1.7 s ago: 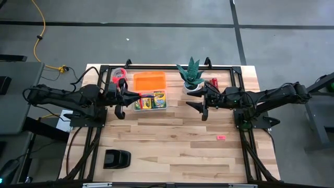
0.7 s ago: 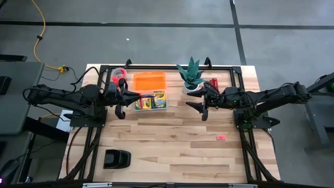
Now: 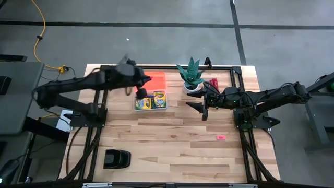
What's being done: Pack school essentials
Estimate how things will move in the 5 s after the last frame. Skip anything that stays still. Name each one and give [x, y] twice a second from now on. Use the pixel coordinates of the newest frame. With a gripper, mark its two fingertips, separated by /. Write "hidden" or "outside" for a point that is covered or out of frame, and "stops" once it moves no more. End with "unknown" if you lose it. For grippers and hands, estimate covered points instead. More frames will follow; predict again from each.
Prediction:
red marker: [149, 78] [147, 89] [145, 93] stops
robot's left gripper: [150, 78]/[150, 78] [155, 88]/[155, 88] [153, 92]/[153, 93] [152, 92]/[152, 93] [152, 91]/[152, 95] [155, 79]/[156, 86] [137, 84]/[137, 90] [139, 88]/[138, 95] stops
robot's right gripper: [186, 103]/[187, 95] [186, 103]/[187, 95] [186, 102]/[187, 95] [186, 102]/[187, 95] [186, 102]/[187, 95] [186, 103]/[187, 95] [186, 103]/[187, 95] [186, 103]/[187, 95] [186, 100]/[187, 93] [202, 128]/[203, 121] [220, 138]/[221, 130]

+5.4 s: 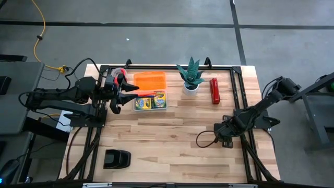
pink eraser: hidden hidden hidden hidden hidden [194, 129] [176, 108] [173, 103] [169, 100] [166, 100] [164, 100]
robot's left gripper: [139, 88]/[138, 95] [139, 88]/[138, 95] [139, 88]/[138, 95] [139, 88]/[138, 95] [139, 88]/[138, 95] [139, 88]/[138, 95] [140, 89]/[140, 95] [140, 88]/[140, 95] [154, 96]/[154, 103] [166, 101]/[166, 108] [168, 101]/[167, 106]
robot's right gripper: [223, 139]/[223, 132] [220, 139]/[221, 133] [220, 141]/[220, 134] [221, 140]/[222, 136] [221, 142]/[221, 142] [189, 130]/[189, 130] [174, 107]/[174, 107] [173, 105]/[173, 105] [165, 101]/[165, 101] stops

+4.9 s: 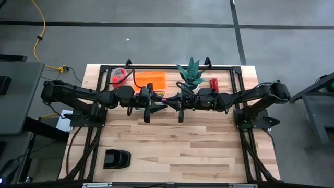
pink eraser: [164, 100] [164, 100] [142, 87] [137, 89] [141, 92] hidden hidden hidden hidden hidden hidden
robot's left gripper: [168, 101]/[167, 106] [167, 103]/[167, 104] [147, 89]/[147, 89] [138, 90]/[138, 90] [145, 91]/[145, 91] [141, 105]/[142, 105] [152, 103]/[152, 103] stops
robot's right gripper: [163, 101]/[163, 101] [163, 102]/[163, 101] [178, 100]/[179, 92] [183, 101]/[184, 92] stops

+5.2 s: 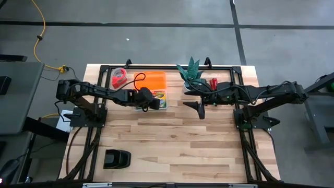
robot's left gripper: [152, 103]/[156, 104] [150, 101]/[155, 103] [145, 101]/[150, 104] [150, 99]/[154, 104] [151, 95]/[155, 100] [139, 83]/[141, 89] [139, 90]/[137, 97] [138, 91]/[137, 98] [137, 88]/[137, 95] [128, 92]/[128, 92] [131, 102]/[131, 102]
robot's right gripper: [183, 103]/[185, 94] [183, 102]/[185, 93] [183, 102]/[185, 93] [183, 101]/[185, 93] [173, 105]/[175, 97] [179, 95]/[180, 87] [187, 95]/[186, 86] stops

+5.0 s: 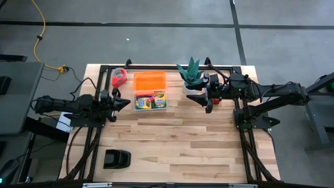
robot's right gripper: [187, 96]/[186, 87] [186, 96]/[186, 88] [195, 97]/[196, 92] [209, 105]/[209, 105] [210, 107]/[210, 107] stops

